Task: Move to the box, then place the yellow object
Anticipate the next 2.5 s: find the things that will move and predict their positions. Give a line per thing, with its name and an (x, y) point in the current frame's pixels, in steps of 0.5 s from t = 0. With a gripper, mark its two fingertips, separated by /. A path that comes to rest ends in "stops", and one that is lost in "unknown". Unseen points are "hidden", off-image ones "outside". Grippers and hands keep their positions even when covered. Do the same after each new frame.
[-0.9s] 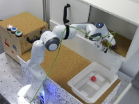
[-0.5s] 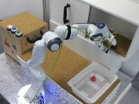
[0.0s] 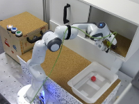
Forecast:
yellow die: (109, 44) (108, 41) (106, 45) (104, 56) (102, 67) (100, 75)
gripper: (112, 42)/(109, 40) (110, 40)/(108, 38) (109, 44)/(107, 43) (107, 55)/(105, 53) (105, 66)/(102, 65) (103, 75)/(100, 73)

